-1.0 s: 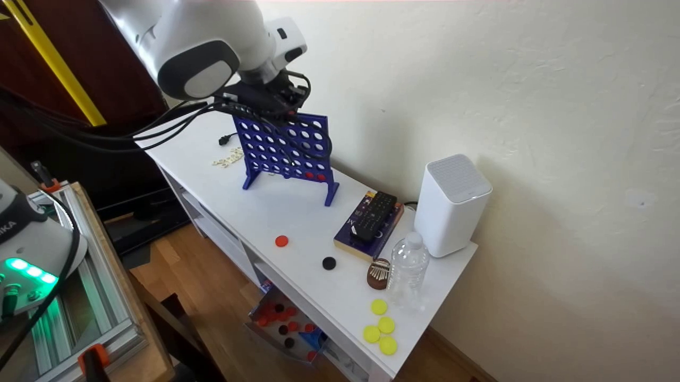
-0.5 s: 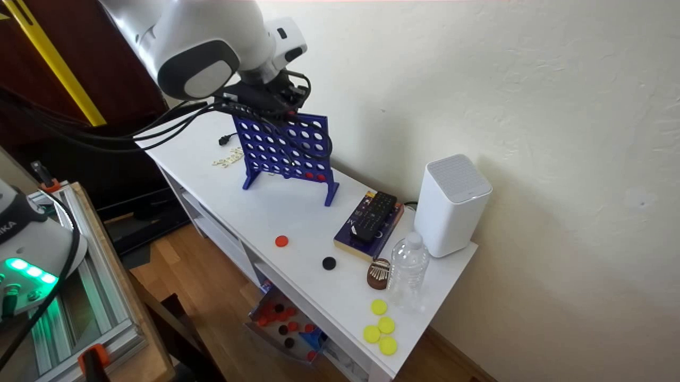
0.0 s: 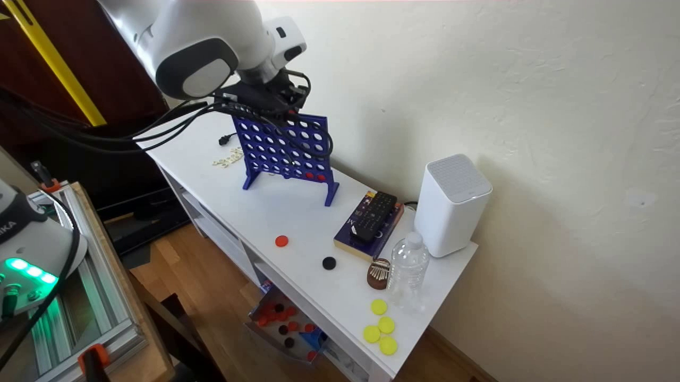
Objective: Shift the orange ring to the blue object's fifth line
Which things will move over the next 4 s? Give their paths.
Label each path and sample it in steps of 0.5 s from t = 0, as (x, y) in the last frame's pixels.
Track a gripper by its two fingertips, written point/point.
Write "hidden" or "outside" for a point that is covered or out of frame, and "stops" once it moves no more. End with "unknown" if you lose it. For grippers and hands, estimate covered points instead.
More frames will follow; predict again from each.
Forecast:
orange ring disc: (291, 114) (291, 113) (290, 112) (294, 147) (298, 173) stops
gripper: (297, 111)/(285, 109) (297, 110)/(285, 108) (296, 110)/(284, 108) (299, 115)/(277, 111) (301, 116)/(267, 110) (305, 98)/(272, 93) (304, 89)/(270, 82) (299, 105)/(264, 93) (282, 134)/(246, 117)

